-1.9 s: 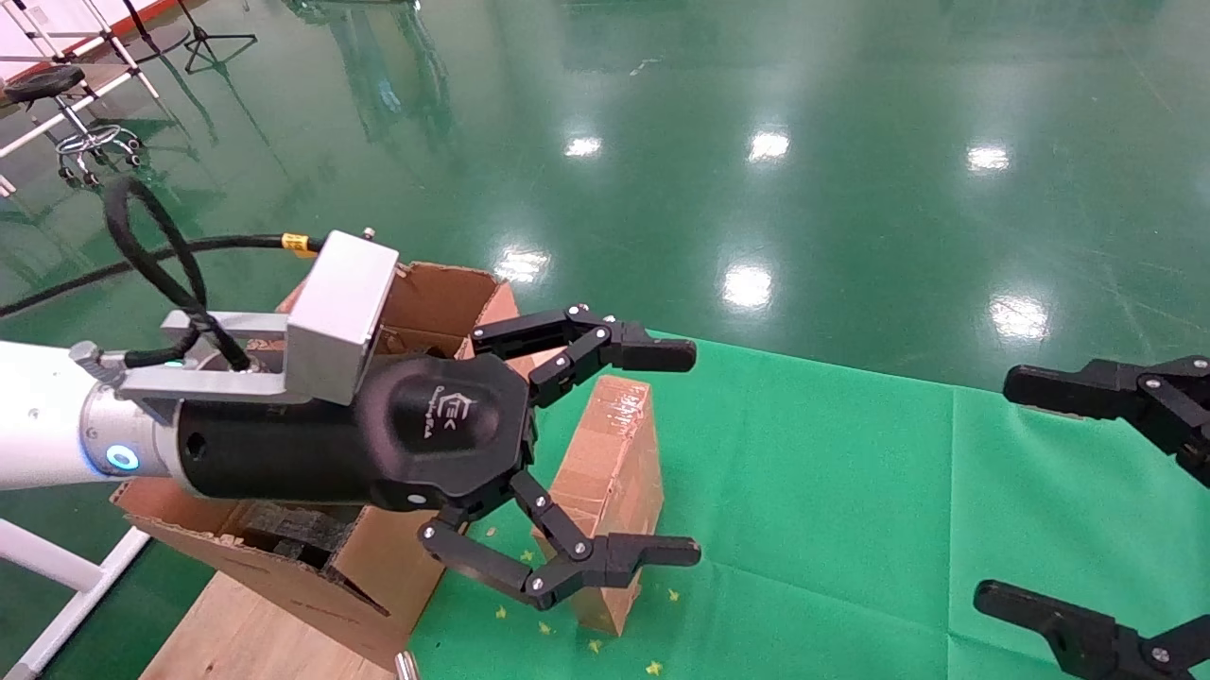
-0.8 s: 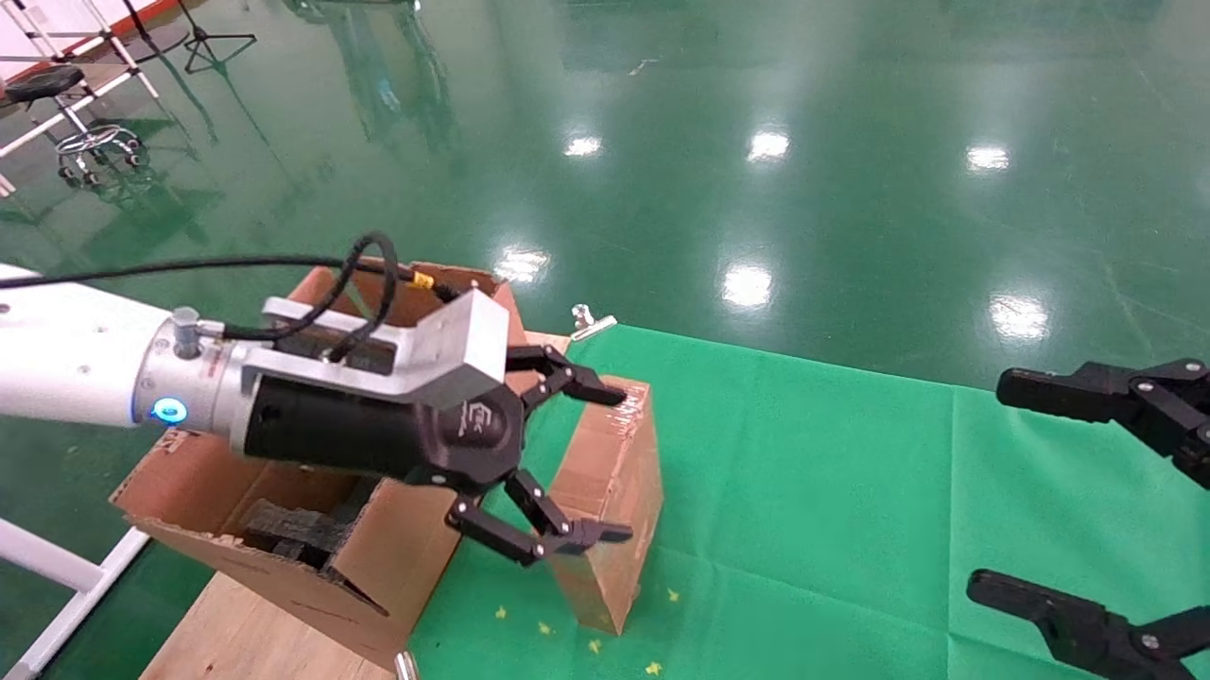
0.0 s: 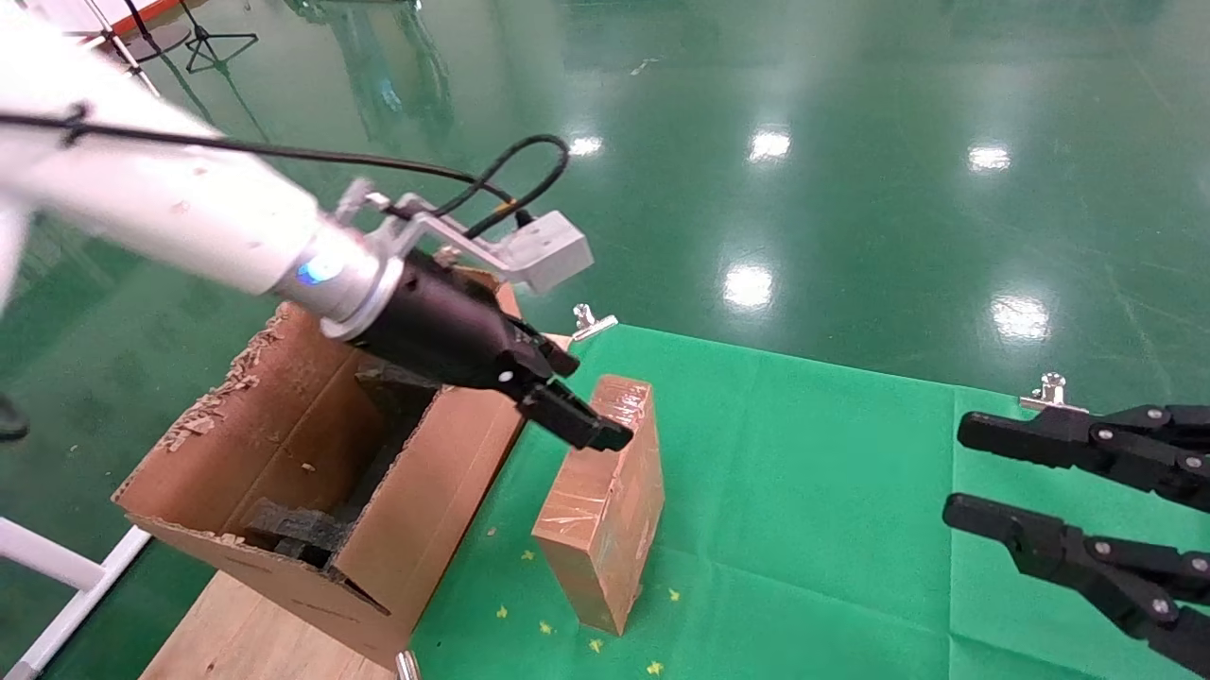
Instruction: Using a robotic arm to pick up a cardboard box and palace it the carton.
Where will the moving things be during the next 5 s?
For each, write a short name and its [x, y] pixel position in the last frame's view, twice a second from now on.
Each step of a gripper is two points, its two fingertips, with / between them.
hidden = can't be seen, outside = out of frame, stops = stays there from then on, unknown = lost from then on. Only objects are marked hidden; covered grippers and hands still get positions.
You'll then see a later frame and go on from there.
small taped cardboard box: [605, 502] [605, 502] [605, 502] [602, 502] [600, 501] [597, 501] [415, 336] [291, 293] [272, 387] [282, 414] [300, 440]
robot's left gripper: [649, 480]/[614, 409] [661, 490]/[606, 437] [676, 518]/[624, 460] [675, 529]/[625, 468] [674, 525]/[630, 472] [647, 465]/[622, 436] [481, 216]/[469, 206] [330, 291]/[321, 286] [310, 380]/[300, 376] [312, 430]/[303, 427] [312, 437]/[301, 433]

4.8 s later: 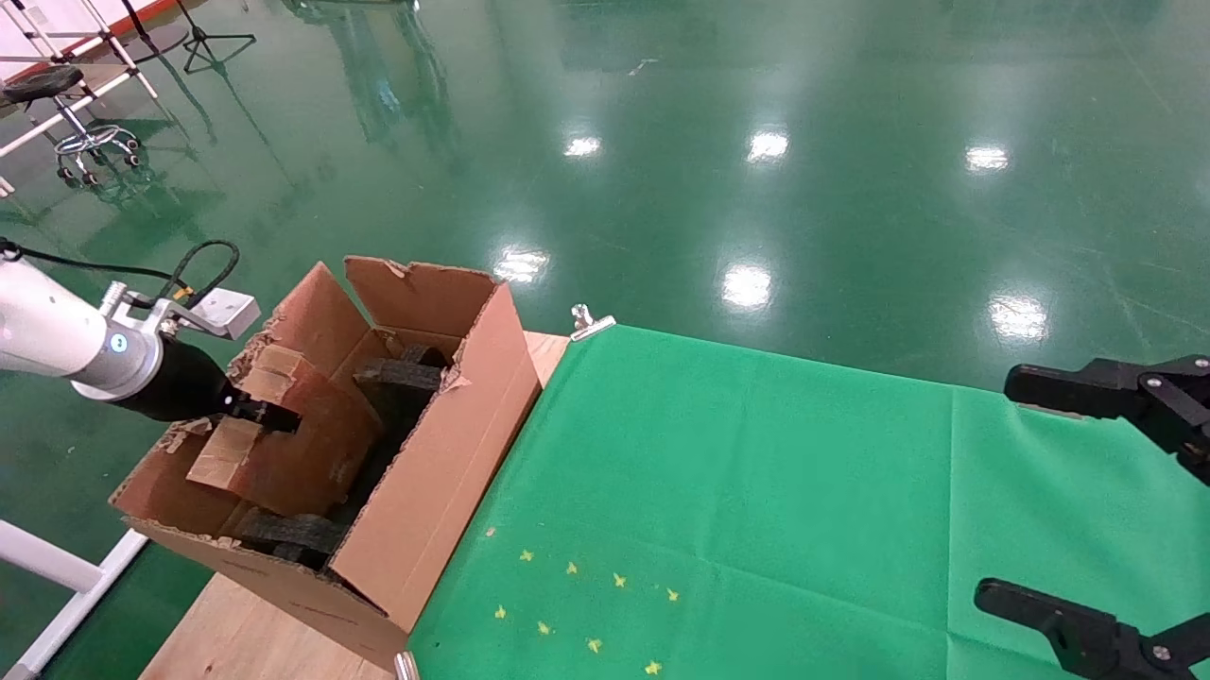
small taped cardboard box: [287, 431] [319, 453] [350, 476] stops
robot's left gripper: [311, 437]/[302, 433] [314, 438]/[298, 431] [333, 421]/[296, 407] [373, 345]/[323, 324] [445, 348]/[399, 320] [568, 376]/[532, 333] [663, 419]/[637, 346] [731, 520]/[718, 383] [754, 675]/[758, 449] [753, 661]/[755, 443] [753, 651]/[754, 438]

